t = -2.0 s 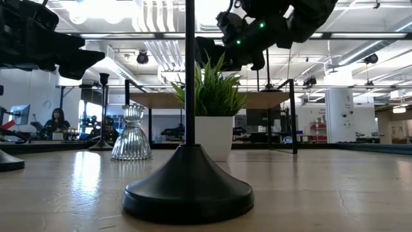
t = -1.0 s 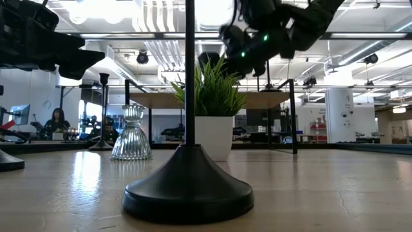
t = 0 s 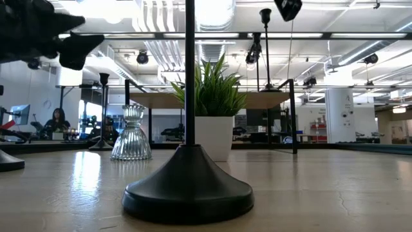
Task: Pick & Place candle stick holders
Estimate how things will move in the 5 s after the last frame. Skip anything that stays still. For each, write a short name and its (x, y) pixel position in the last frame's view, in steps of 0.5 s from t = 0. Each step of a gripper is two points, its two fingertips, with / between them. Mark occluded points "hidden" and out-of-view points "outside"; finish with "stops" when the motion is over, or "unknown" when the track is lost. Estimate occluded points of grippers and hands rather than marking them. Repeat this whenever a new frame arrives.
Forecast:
robot's left gripper: (106, 43)/(88, 28) (108, 40)/(94, 18) (105, 21)/outside (122, 12)/outside (151, 17)/(147, 7) (183, 30)/(184, 29) (203, 55)/(203, 55) (212, 68)/(212, 68) (212, 75)/(212, 75) (219, 81)/(220, 81) (219, 82)/(219, 82)
robot's right gripper: outside outside (257, 6)/(257, 6) (269, 32)/(269, 32) (282, 18)/(282, 18) (286, 28)/(286, 28) (285, 35)/(285, 35) (303, 44)/(303, 44) (311, 48)/(311, 48) stops

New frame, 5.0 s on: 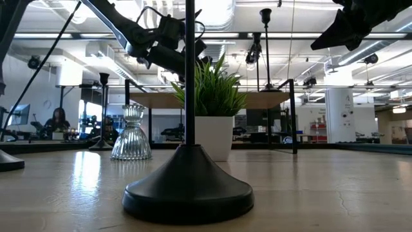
robot's left gripper: (219, 82)/(219, 82) (218, 79)/(218, 79) (218, 77)/(218, 77) (211, 78)/(211, 78) (167, 58)/(167, 58) (126, 80)/(126, 80) (106, 119)/(105, 117) (107, 125)/(99, 117) (116, 120)/(103, 113) (125, 126)/(112, 121) (138, 132)/(126, 128)

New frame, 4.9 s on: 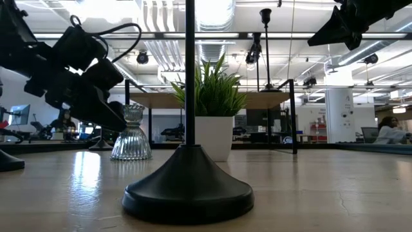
ribbed glass candle holder: (131, 132) (132, 131) (133, 131) (138, 122) (157, 90) (175, 62) (183, 67) hidden hidden hidden hidden
robot's left gripper: (136, 131)/(124, 127) (143, 139)/(130, 134) (146, 128)/(140, 125) (156, 115)/(152, 109) (169, 87)/(170, 84) (188, 58)/(191, 57) (193, 74)/(197, 74) (197, 81)/(201, 81) stops
robot's right gripper: (308, 44)/(308, 44) (309, 45)/(309, 45) (309, 45)/(309, 45) (309, 45)/(309, 45) (312, 50)/(312, 50) (314, 54)/(314, 54) stops

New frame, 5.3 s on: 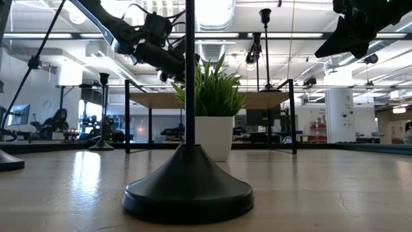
robot's left gripper: (197, 80)/(204, 79) (195, 81)/(202, 80) (196, 80)/(203, 79) (201, 83)/(207, 82) (202, 79)/(208, 78) (200, 58)/(205, 56) (167, 16)/(166, 10) (109, 4)/outside (60, 37)/(57, 27) (6, 61)/outside outside

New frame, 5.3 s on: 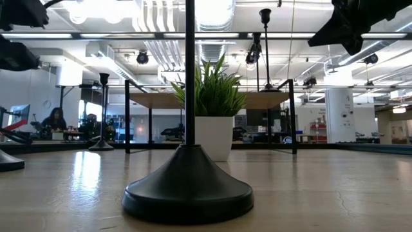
tall black candlestick holder: (9, 161) (9, 161) (9, 161) (9, 161) (33, 138) (93, 79) (143, 36) (156, 55) (158, 65) stops
robot's left gripper: outside (7, 50)/outside (12, 45)/outside (15, 33)/outside (36, 24)/(33, 23) outside outside (160, 38)/(160, 38) (160, 53)/(161, 52) (159, 52)/(160, 51) (163, 56)/(164, 56)
robot's right gripper: (309, 44)/(309, 44) (306, 40)/(306, 40) (305, 31)/(305, 31) (305, 24)/(305, 24) (305, 25)/(305, 25) (305, 26)/(305, 26) (306, 29)/(306, 29) (308, 33)/(308, 33) stops

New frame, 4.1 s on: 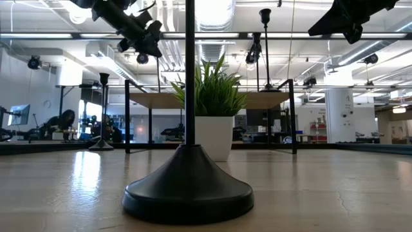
robot's left gripper: (159, 54)/(160, 54) (161, 54)/(162, 54) (162, 55)/(163, 55) (162, 56)/(163, 56) (162, 58)/(164, 57) (161, 58)/(165, 57) (158, 59)/(164, 57) (156, 57)/(163, 55) (157, 56)/(164, 52) (138, 46)/(145, 42) (104, 21)/(101, 5)

